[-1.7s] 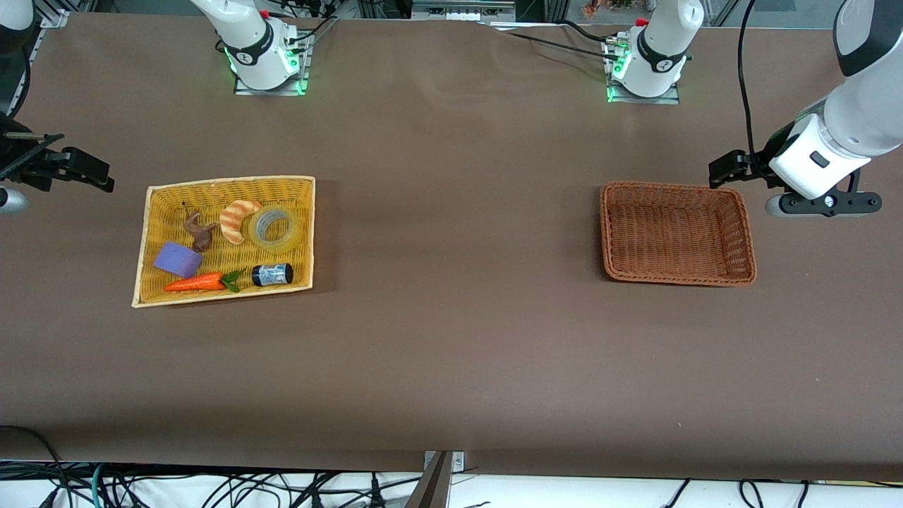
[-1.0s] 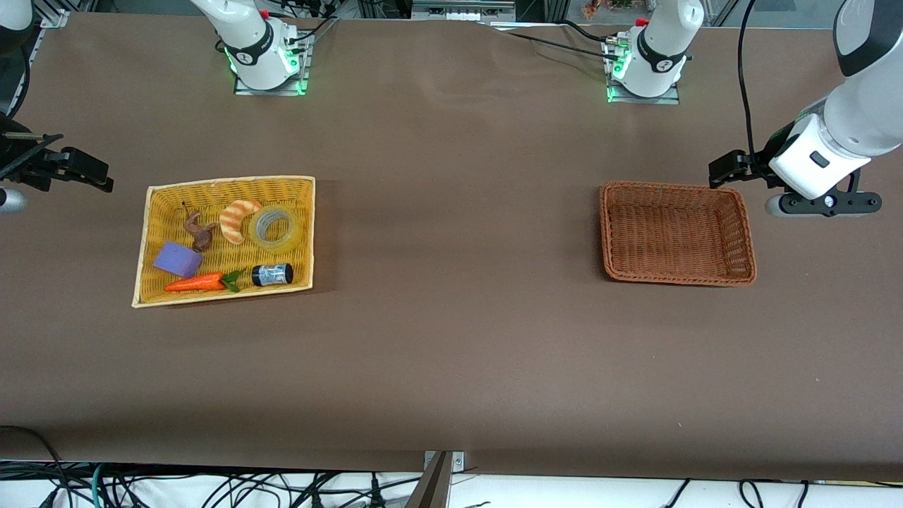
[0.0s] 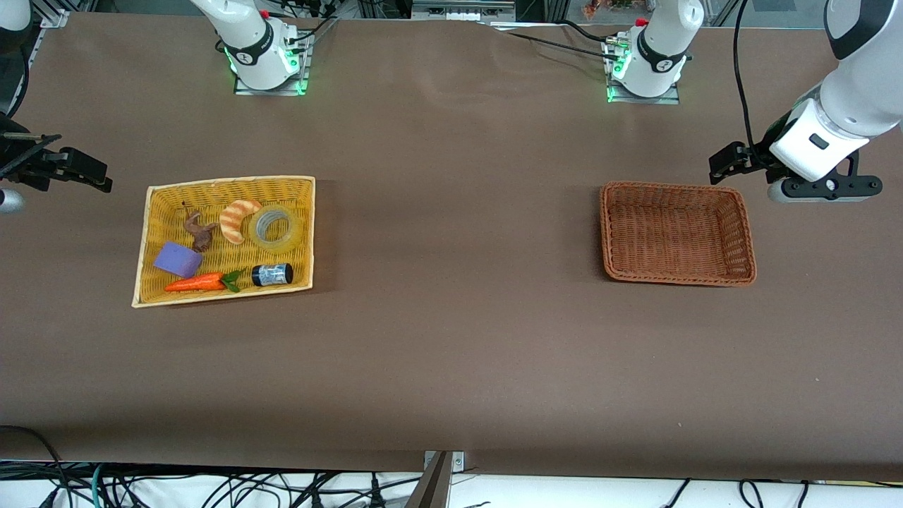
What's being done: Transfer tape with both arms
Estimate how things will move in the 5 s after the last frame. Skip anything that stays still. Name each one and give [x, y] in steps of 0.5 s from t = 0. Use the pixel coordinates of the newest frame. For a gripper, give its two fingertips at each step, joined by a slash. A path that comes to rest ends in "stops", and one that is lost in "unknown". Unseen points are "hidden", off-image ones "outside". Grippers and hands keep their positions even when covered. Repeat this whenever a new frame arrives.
yellow tape roll: [275, 227] [275, 227] [275, 227] [275, 227] [275, 227] [275, 227] [275, 227] [278, 230] [291, 226] [337, 212] [437, 214]
robot's right gripper: [50, 186]/[108, 187] [63, 191]/[119, 192] [116, 208]/[163, 208] [200, 222]/[239, 222] [220, 223]/[256, 223] [228, 226]/[263, 225] [241, 228]/[274, 228] [258, 230]/[266, 230] [239, 226]/[248, 226] [305, 212]/[315, 212] [412, 210]/[422, 211]

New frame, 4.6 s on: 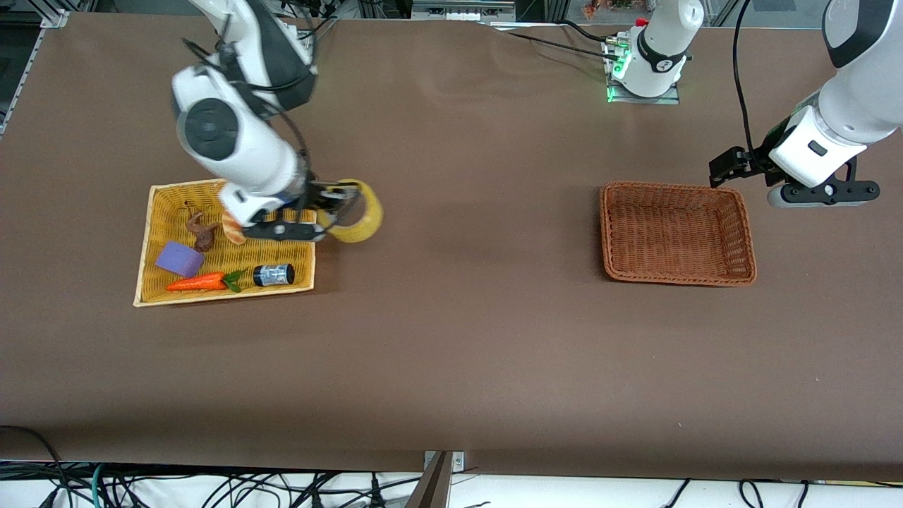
yellow tape roll: [351, 210] [451, 214] [467, 220] stops
robot's left gripper: [713, 182]/[765, 181] [714, 184]/[765, 183] [716, 185]/[766, 183] [715, 185]/[766, 184] [707, 186]/[756, 185] [646, 187]/[691, 187] [562, 204]/[603, 200] [490, 201]/[525, 195] [466, 214]/[501, 211] [461, 222]/[496, 219] [453, 220]/[488, 218]
robot's right gripper: [322, 209]/[332, 210] [423, 211]/[432, 212] [441, 219]/[449, 220] [443, 225]/[451, 226] [425, 233]/[456, 236] [300, 237]/[346, 235] [159, 232]/[208, 227] [37, 212]/[91, 211] [2, 171]/[61, 172] [30, 181]/[85, 181] [29, 183]/[85, 183]

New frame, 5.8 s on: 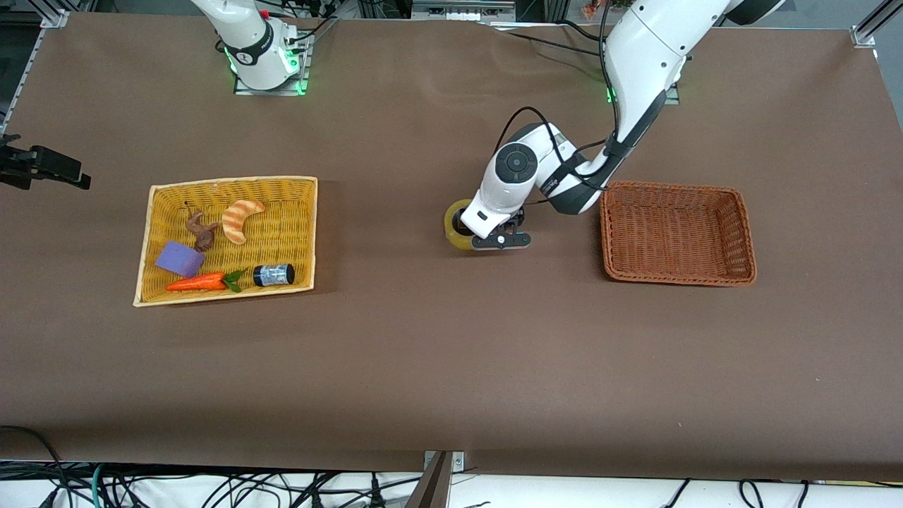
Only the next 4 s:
yellow tape roll: [467, 226] [472, 228] [525, 229] [622, 230] [641, 225] stops
robot's left gripper: [468, 227]/[501, 226] [482, 227]/[493, 226] [537, 228]/[546, 229] [639, 233]/[649, 235] [660, 229]/[669, 231] [656, 228]/[687, 236] [681, 217]/[728, 229] [723, 160]/[782, 168] unknown

